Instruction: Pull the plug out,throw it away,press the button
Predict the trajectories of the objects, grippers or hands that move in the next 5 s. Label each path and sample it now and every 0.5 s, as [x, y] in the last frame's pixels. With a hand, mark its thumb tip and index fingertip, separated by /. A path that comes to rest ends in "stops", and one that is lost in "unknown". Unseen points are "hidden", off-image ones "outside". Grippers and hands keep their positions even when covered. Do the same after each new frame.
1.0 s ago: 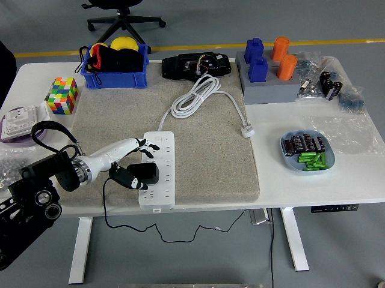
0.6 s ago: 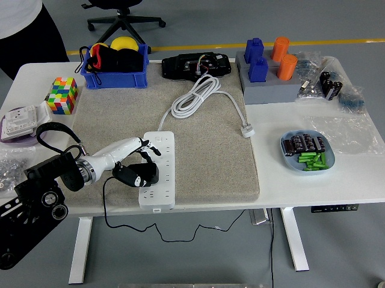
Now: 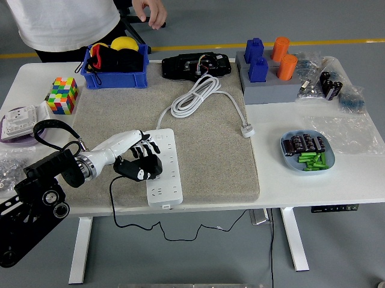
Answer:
black power adapter plug: [147, 168] [138, 153] [114, 143] [111, 144] [111, 140] [111, 140] hidden hidden hidden hidden hidden
white and black robot hand: [154, 176]/[159, 152] [144, 158]/[147, 137] [122, 147]/[122, 128] [122, 145]/[122, 123] [130, 138]/[133, 108] [147, 137]/[154, 119] [153, 135]/[163, 129] [153, 138]/[163, 134] [149, 140]/[158, 137] stops
human hand on the left: outside [31, 14]/[29, 19] [55, 13]/[53, 17] [57, 23]/[56, 28] [59, 25]/[58, 31] [63, 27]/[61, 32] [64, 27]/[63, 33] [66, 29]/[65, 34] stops
human hand with watch and ring on the right: [143, 20]/[150, 25] [143, 124]/[177, 135] [155, 128]/[176, 142] [156, 122]/[177, 135] [156, 122]/[175, 134] [156, 122]/[174, 134] [155, 121]/[174, 134] [156, 121]/[173, 133] [156, 122]/[168, 133] stops

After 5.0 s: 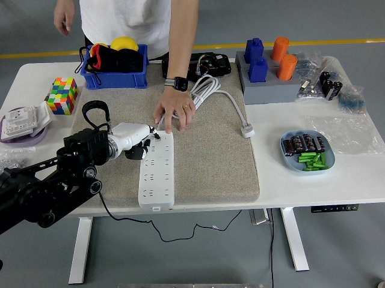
white and black robot hand: [149, 142]/[159, 139] [139, 119]/[150, 115] [105, 107]/[111, 95] [74, 104]/[67, 84] [67, 103]/[56, 82] [76, 107]/[65, 85] [78, 111]/[67, 90] stops
human hand on the left: [69, 29]/[67, 35] [51, 19]/[52, 23] outside outside outside outside outside outside outside outside outside
human hand with watch and ring on the right: [156, 123]/[168, 133] [141, 78]/[151, 89] outside outside outside outside outside outside outside outside outside

